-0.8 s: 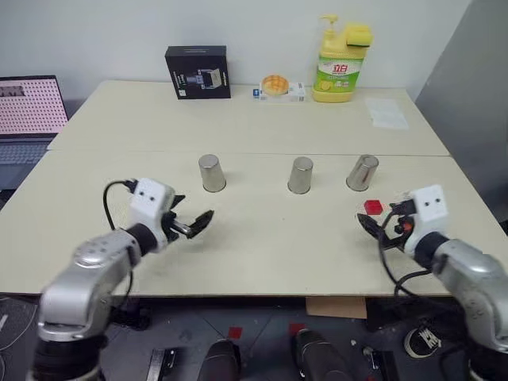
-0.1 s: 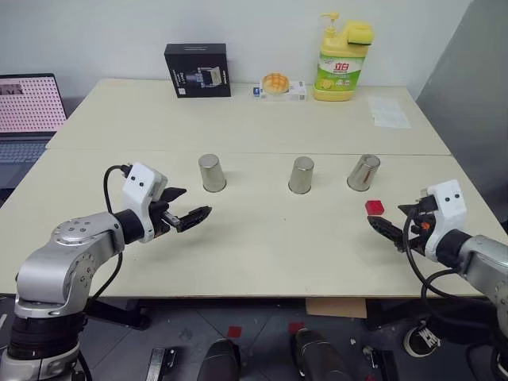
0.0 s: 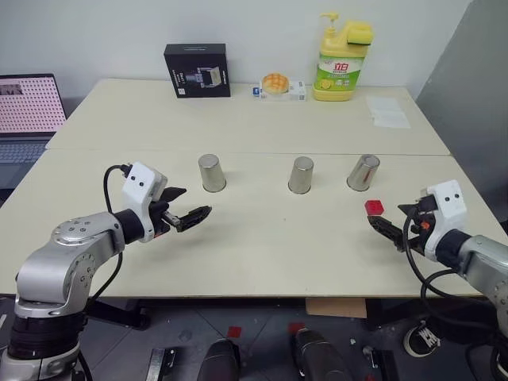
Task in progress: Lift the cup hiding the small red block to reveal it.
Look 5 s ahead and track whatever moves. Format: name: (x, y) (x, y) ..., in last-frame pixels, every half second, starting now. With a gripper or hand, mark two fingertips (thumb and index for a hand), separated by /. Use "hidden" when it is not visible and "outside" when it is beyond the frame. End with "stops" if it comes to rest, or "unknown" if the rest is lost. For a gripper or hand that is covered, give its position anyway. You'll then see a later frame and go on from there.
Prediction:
small red block: (375, 207) (375, 207) (375, 207) hidden hidden hidden hidden hidden hidden hidden (297, 181)
steel cup: (364, 172) (364, 172) (364, 172) (374, 186) (370, 179) (332, 163) (299, 175) (299, 175) (299, 175) (298, 174) (316, 160)
steel cup: (301, 175) (301, 175) (301, 175) (301, 175) (301, 175) (328, 175) (372, 175) stops
left gripper: (187, 190)/(211, 208) (186, 202)/(211, 220) (196, 198)/(221, 215) (208, 199)/(232, 219) (215, 198)/(237, 219) (215, 194)/(236, 215) (217, 192)/(238, 214) (226, 192)/(248, 215) (235, 191)/(258, 217) stops
right gripper: (368, 217)/(398, 206) (364, 214)/(394, 203) (367, 208)/(397, 199) (373, 208)/(403, 200) (377, 209)/(408, 201) (377, 211)/(408, 203) (371, 210)/(402, 202) (338, 199)/(366, 190) (305, 189)/(330, 178) (286, 177)/(308, 168) (305, 158)/(326, 152)
hand on the left: outside outside outside outside (382, 182)/(352, 184) (342, 167)/(316, 168) (310, 183)/(284, 186) outside outside outside outside
hand on the right: outside outside outside outside outside (340, 167)/(317, 175) (387, 171)/(360, 179) outside outside outside outside

